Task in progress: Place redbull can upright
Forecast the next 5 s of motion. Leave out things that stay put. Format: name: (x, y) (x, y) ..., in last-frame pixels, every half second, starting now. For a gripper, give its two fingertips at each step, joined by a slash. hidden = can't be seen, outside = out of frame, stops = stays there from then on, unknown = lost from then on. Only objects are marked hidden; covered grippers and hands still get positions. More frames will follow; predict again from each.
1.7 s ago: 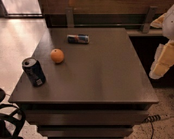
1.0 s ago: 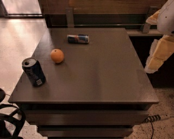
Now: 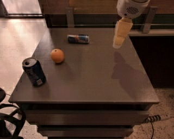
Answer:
robot gripper: (116, 47)/(120, 7) (107, 40)/(111, 4) (102, 37)/(106, 5) (93, 39)/(97, 10) (88, 39)/(92, 12) (81, 40)/(83, 15) (76, 42)/(78, 19) (73, 45)/(75, 24) (73, 47)/(74, 26) (73, 45)/(74, 31) (73, 44)/(74, 34)

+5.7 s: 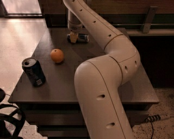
blue and silver Red Bull can: (78, 38) (79, 36) (83, 30) (86, 24) (88, 19) (90, 16) (89, 18) (88, 21) (88, 23) (88, 24) (88, 26)
robot gripper: (73, 43)/(74, 35) (74, 40)/(75, 32) (79, 34)/(80, 26) (80, 27)/(82, 19) (82, 22)/(84, 13) (84, 20)/(86, 10) (83, 22)/(84, 12) (82, 23)/(85, 14) (82, 25)/(85, 15) (82, 26)/(86, 16) (82, 27)/(87, 17)

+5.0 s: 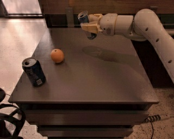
blue and silver Red Bull can: (88, 26) (89, 26) (91, 26) (92, 31) (91, 33) (91, 33) (92, 35) (93, 37) stops
robot gripper: (82, 27)/(87, 17) (84, 26)/(89, 18) (86, 26)/(92, 18) (87, 30)/(93, 24) (86, 32)/(92, 26) (86, 32)/(92, 26) (88, 34)/(94, 28) (88, 35)/(95, 30) (89, 36)/(95, 31) stops

